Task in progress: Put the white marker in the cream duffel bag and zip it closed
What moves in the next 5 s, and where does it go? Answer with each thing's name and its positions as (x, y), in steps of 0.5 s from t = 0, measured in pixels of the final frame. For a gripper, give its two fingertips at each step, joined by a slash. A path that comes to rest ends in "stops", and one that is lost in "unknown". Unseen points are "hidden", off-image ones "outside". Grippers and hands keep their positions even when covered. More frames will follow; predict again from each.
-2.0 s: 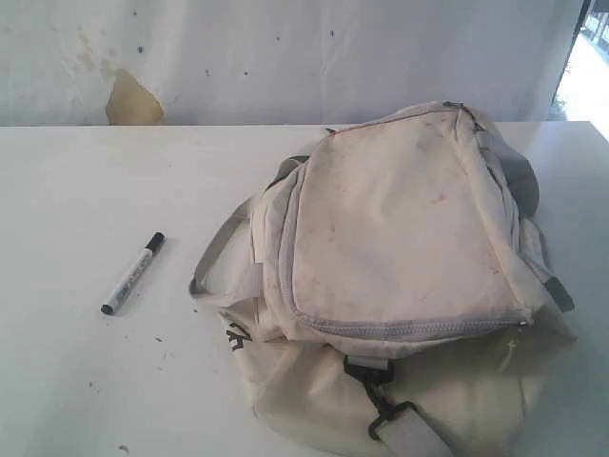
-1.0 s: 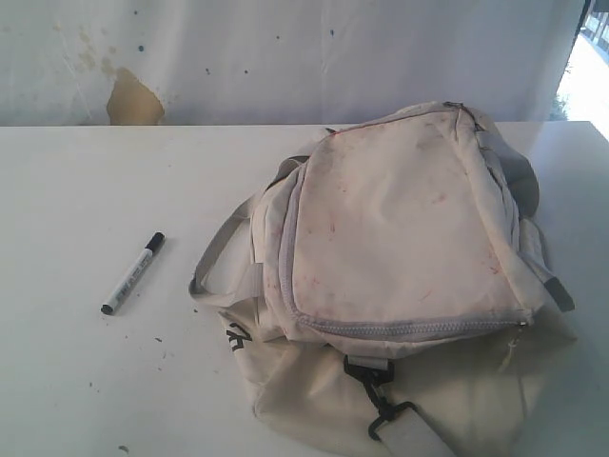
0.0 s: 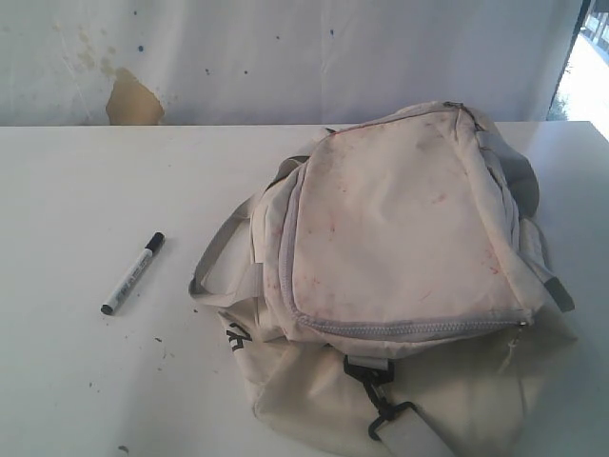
cream duffel bag: (395, 280) (395, 280) (395, 280) (395, 280) (395, 280) (395, 280) (395, 280) (395, 280) (395, 278) (403, 267) (421, 249)
robot's left gripper: outside outside (73, 149)/(135, 133) (193, 142)/(243, 126) (254, 118)/(294, 96) (293, 139)/(334, 124) (295, 165)/(336, 151) (313, 160)/(329, 155) (321, 158)/(325, 157) (293, 120)/(296, 119) (271, 121)/(274, 120)
robot's right gripper: outside outside (600, 302)/outside (547, 295)/outside (510, 284)/(565, 334) (498, 275)/(551, 326) (480, 306)/(526, 349) (484, 290)/(528, 334) (497, 303)/(515, 323) (561, 214)/(570, 219) (581, 154)/(591, 160)

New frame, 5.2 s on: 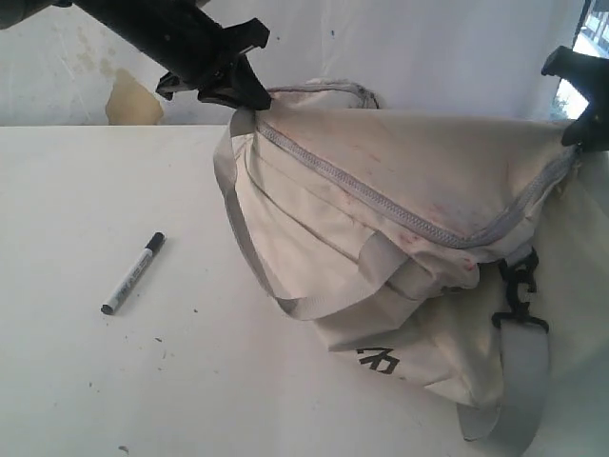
cream duffel bag: (428, 242) (422, 265) (416, 268) (415, 268) (415, 268) (411, 264) (406, 258) (399, 270) (396, 283) stops
robot's left gripper: (264, 111)/(266, 110) (258, 169)/(260, 168) (221, 168)/(269, 160) (226, 126)/(277, 119) (242, 144)/(288, 137) (272, 148)/(286, 144) (273, 132)/(275, 130) (250, 160)/(252, 158) (242, 208)/(251, 201) (219, 161)/(261, 137) (229, 142)/(270, 129)
robot's right gripper: (570, 141)/(579, 146) (550, 170)/(561, 174) (533, 162)/(587, 182) (524, 207)/(577, 231) (497, 238)/(543, 265) (510, 236)/(523, 245) (552, 215)/(556, 217) (551, 208)/(554, 209) (537, 201)/(553, 205) (533, 170)/(584, 184) (509, 145)/(550, 163)

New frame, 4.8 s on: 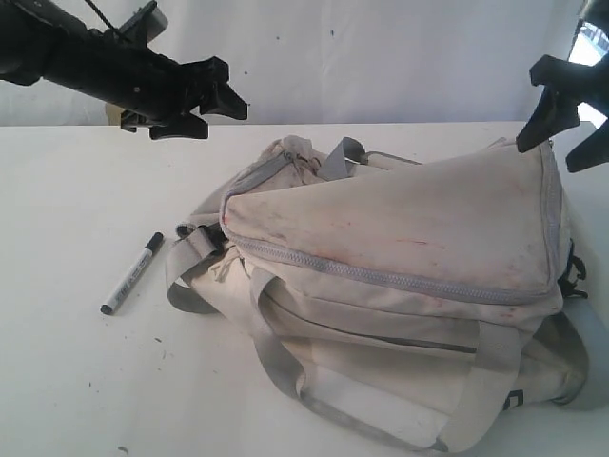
cream duffel bag: (396, 286) (396, 286) (396, 286) (396, 286) (388, 283) (383, 282) (381, 283) (380, 288) (383, 294) stops
robot's left gripper: (211, 133)/(255, 112) (247, 131)/(289, 136) (264, 153)/(303, 175) (287, 172)/(292, 174) (281, 133)/(285, 131) (276, 133)/(280, 131) (277, 136)/(280, 135) (257, 158)/(266, 155) (258, 134)/(286, 138) (283, 134)/(299, 145) (286, 127)/(302, 142)
robot's right gripper: (515, 148)/(562, 167) (497, 147)/(538, 163) (500, 146)/(541, 161) (470, 116)/(502, 133) (396, 89)/(426, 103) (310, 142)/(338, 141) (296, 170)/(315, 162) (304, 178)/(306, 178) (315, 186)/(316, 185) stops

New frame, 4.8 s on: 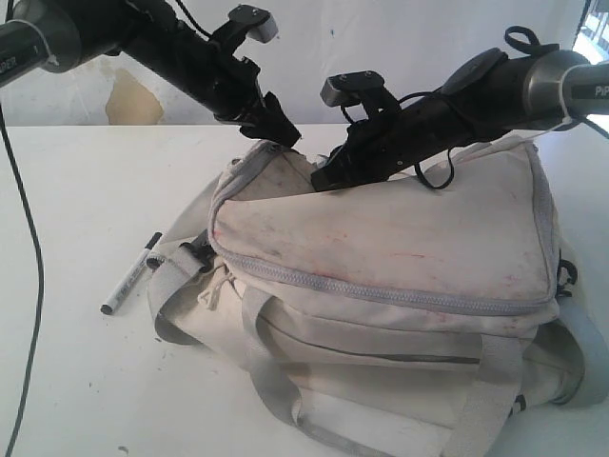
robot's left gripper: (285, 130)/(301, 143) (300, 138)/(315, 154) (297, 153)/(304, 160) (304, 145)/(307, 145) (293, 139)/(296, 138) (281, 137)/(296, 131) (284, 150)/(309, 149) (282, 151)/(302, 151) (299, 158)/(301, 159) (279, 122)/(281, 122) (283, 128)/(283, 128)
robot's right gripper: (314, 189)/(315, 188) (313, 189)/(315, 188) (314, 189)/(315, 188) (316, 185)/(318, 185) (314, 180)/(316, 179) (315, 183)/(317, 183) (315, 185)/(317, 185) (316, 189)/(317, 189) (317, 191)/(319, 190) (323, 185)/(325, 185) (328, 176)/(330, 176)

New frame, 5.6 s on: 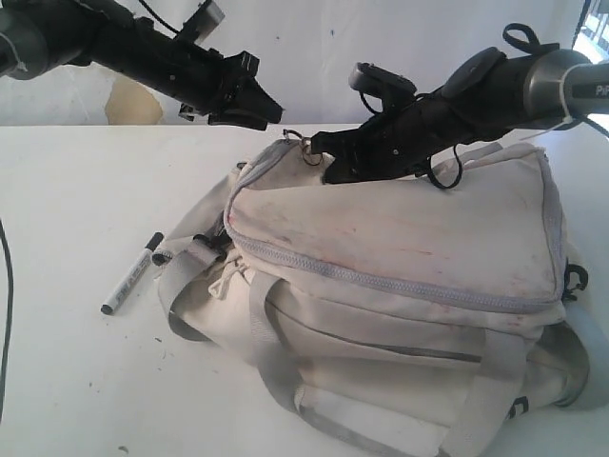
robot's left gripper: (272, 125)/(287, 117) (286, 125)/(313, 134) (288, 122)/(309, 143) (302, 130)/(308, 161) (305, 129)/(308, 162) (313, 141)/(315, 154) (310, 152)/(311, 153) (289, 140)/(289, 141) (272, 137)/(273, 138) (269, 143)/(270, 143) (234, 125)/(235, 126)
robot's right gripper: (327, 179)/(329, 180) (327, 184)/(329, 184) (327, 186)/(329, 186) (327, 187)/(328, 187) (327, 175)/(328, 175) (320, 177)/(322, 177) (319, 178)/(321, 177) (326, 159)/(328, 158) (329, 147)/(331, 147) (329, 147)/(331, 147) (323, 148)/(325, 149)

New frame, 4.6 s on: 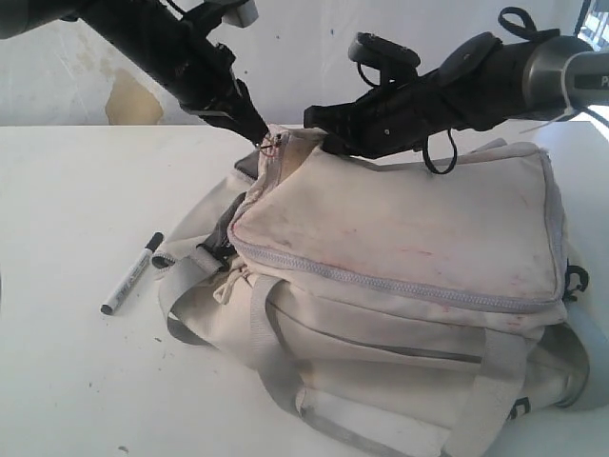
robot's left gripper: (262, 138)/(263, 139) (232, 126)/(233, 126) (233, 158)/(250, 167) (264, 134)/(296, 130) (272, 170)/(304, 161) (281, 163)/(301, 157) (286, 181)/(305, 174) (275, 184)/(275, 184) (253, 182)/(253, 182) (252, 184)/(252, 184) (248, 184)/(248, 184)
robot's right gripper: (328, 148)/(330, 148) (322, 148)/(324, 148) (331, 140)/(333, 141) (331, 143)/(333, 143) (330, 144)/(332, 144) (330, 144)/(332, 145) (330, 145)/(332, 145) (330, 146)/(332, 146) (330, 142)/(332, 143) (296, 130)/(325, 138) (276, 104)/(302, 107)

